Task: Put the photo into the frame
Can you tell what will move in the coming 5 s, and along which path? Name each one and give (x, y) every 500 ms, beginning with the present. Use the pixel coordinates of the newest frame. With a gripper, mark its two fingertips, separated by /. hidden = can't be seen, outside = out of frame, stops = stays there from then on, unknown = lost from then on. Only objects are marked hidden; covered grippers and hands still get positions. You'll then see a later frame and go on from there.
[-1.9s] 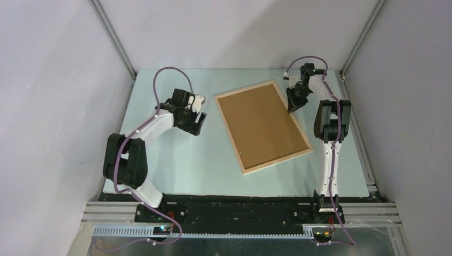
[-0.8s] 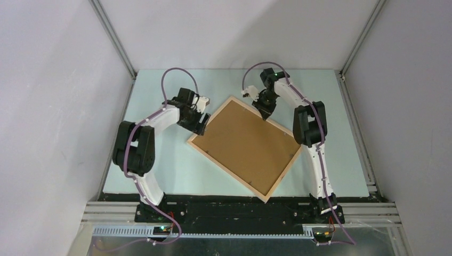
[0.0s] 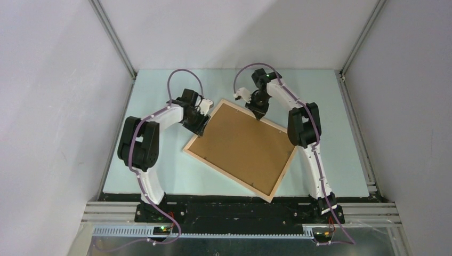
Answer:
robot's left gripper: (195, 130)/(202, 135) (198, 137)/(203, 140) (198, 144)/(204, 148) (199, 137)/(206, 142) (200, 138)/(205, 142) (200, 138)/(203, 141) (199, 136)/(206, 141) (200, 132)/(206, 136) (203, 129)/(208, 131) (204, 126)/(209, 128) (206, 127)/(208, 127)
robot's right gripper: (258, 119)/(259, 117) (257, 115)/(257, 114) (256, 114)/(257, 112) (255, 115)/(257, 110) (256, 116)/(257, 112) (256, 116)/(258, 112) (257, 115)/(258, 111) (258, 117)/(259, 113) (260, 117)/(264, 110) (278, 119)/(289, 112) (298, 135)/(311, 134)

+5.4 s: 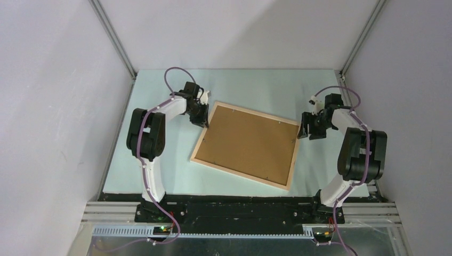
robot's left gripper: (207, 127)/(208, 127) (207, 127)/(208, 128) (204, 132)/(206, 132) (197, 145)/(199, 145) stops
robot's right gripper: (299, 137)/(309, 138) (296, 136)/(301, 137) (295, 126)/(295, 126) (282, 119)/(286, 119) (282, 126)/(291, 126) (282, 128)/(291, 128) stops

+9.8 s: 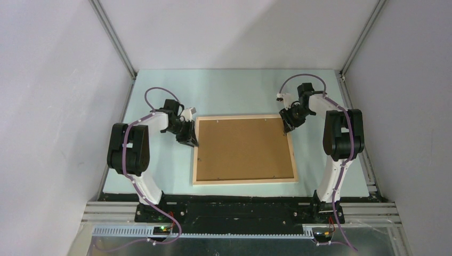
wooden picture frame with photo: (244, 148) (244, 148) (243, 148) (242, 147) (243, 144) (245, 142) (247, 141) stops
robot's left gripper: (196, 146)/(198, 146) (196, 146)/(198, 146) (196, 146)/(197, 145) (195, 144)/(197, 144) (198, 136)/(199, 136) (201, 130)/(203, 130) (203, 128)/(206, 126) (189, 124)/(201, 121) (183, 127)/(195, 127) stops
robot's right gripper: (285, 132)/(290, 129) (286, 130)/(294, 126) (285, 121)/(297, 116) (276, 122)/(290, 113) (272, 131)/(286, 120) (273, 134)/(287, 122) (266, 146)/(278, 133) (255, 172)/(261, 156) (251, 179)/(254, 165) (252, 175)/(254, 167) (252, 173)/(252, 173)

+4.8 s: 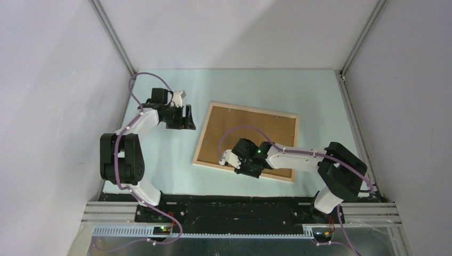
wooden picture frame with photo: (249, 140) (249, 140) (250, 133) (252, 127) (253, 125) (254, 125) (255, 126) (255, 125) (254, 125) (247, 125) (240, 125)
robot's left gripper: (182, 128)/(195, 128) (176, 125)/(191, 129) (178, 123)/(194, 135) (198, 126)/(207, 146) (221, 120)/(224, 142) (234, 119)/(234, 137) (243, 123)/(243, 138) (246, 129)/(245, 134) (245, 129)/(244, 135) (242, 125)/(242, 130) (235, 120)/(236, 125)
robot's right gripper: (252, 175)/(253, 171) (253, 172)/(253, 172) (251, 162)/(251, 162) (252, 147)/(252, 147) (255, 139)/(255, 139) (259, 138)/(259, 138) (260, 137)/(260, 137) (262, 136)/(262, 136) (263, 133)/(266, 128) (281, 106)/(289, 100) (289, 105)/(298, 102)

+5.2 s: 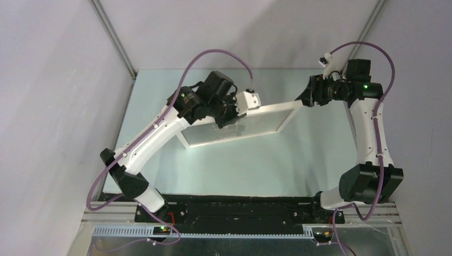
wooden picture frame with photo: (237, 125) (222, 112) (215, 105) (227, 108) (234, 114) (235, 119) (233, 126) (236, 128) (238, 129) (239, 131) (244, 133)
robot's left gripper: (233, 116)/(234, 121) (220, 97)/(223, 100) (210, 88)/(214, 90) (222, 88)/(225, 89) (222, 95)/(225, 94) (212, 105)/(215, 104) (207, 120)/(209, 119) (209, 127)/(211, 124) (210, 129)/(213, 126) (207, 135)/(215, 128) (204, 132)/(217, 124)
robot's right gripper: (295, 101)/(304, 98) (303, 103)/(312, 103) (301, 106)/(309, 106) (299, 108)/(307, 108) (297, 113)/(304, 114) (292, 118)/(300, 119) (279, 120)/(287, 121) (268, 130)/(276, 131) (268, 131)/(273, 132) (271, 131)/(273, 132) (275, 131)/(277, 131)

